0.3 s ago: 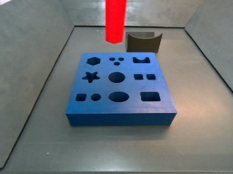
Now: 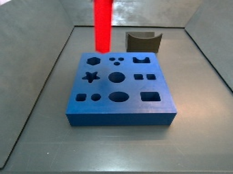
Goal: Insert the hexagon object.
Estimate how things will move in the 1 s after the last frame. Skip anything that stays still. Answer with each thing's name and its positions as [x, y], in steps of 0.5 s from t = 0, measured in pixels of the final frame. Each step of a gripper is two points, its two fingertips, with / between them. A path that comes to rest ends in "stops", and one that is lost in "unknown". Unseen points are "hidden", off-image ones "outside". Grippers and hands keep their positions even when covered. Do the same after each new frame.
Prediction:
red hexagonal peg: [103, 21] [90, 28] [91, 35]
robot gripper: [92, 2]/[113, 2] [78, 15]/[98, 16] [79, 22]/[98, 23]

